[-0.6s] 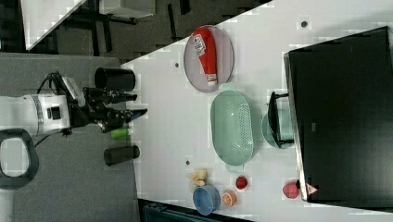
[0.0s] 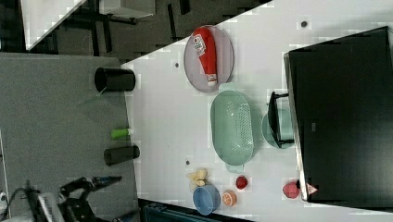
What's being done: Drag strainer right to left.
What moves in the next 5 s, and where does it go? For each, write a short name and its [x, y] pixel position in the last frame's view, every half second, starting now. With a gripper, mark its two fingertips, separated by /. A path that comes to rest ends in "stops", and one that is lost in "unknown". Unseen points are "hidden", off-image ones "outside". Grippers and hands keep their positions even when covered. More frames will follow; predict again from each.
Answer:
green oval strainer: [232, 128] [232, 128] [232, 128] [232, 128] [227, 128] [218, 129] [209, 130] [200, 131] [191, 131] [181, 131] [171, 132]
black robot gripper: [122, 178]/[139, 212] [174, 147]/[187, 175] [214, 122]/[223, 147] [231, 114]/[237, 138] [228, 120]/[233, 143] [218, 122]/[221, 144] [207, 124]/[209, 145] [198, 124]/[199, 146] [189, 124]/[190, 145] [180, 124]/[181, 144] [170, 125]/[171, 144]

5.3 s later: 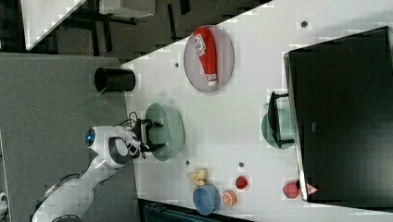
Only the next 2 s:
black robot gripper: [163, 126]/[165, 145] [165, 128]/[166, 147] [164, 127]/[166, 147] [135, 102]/[147, 126] [115, 84]/[133, 112]

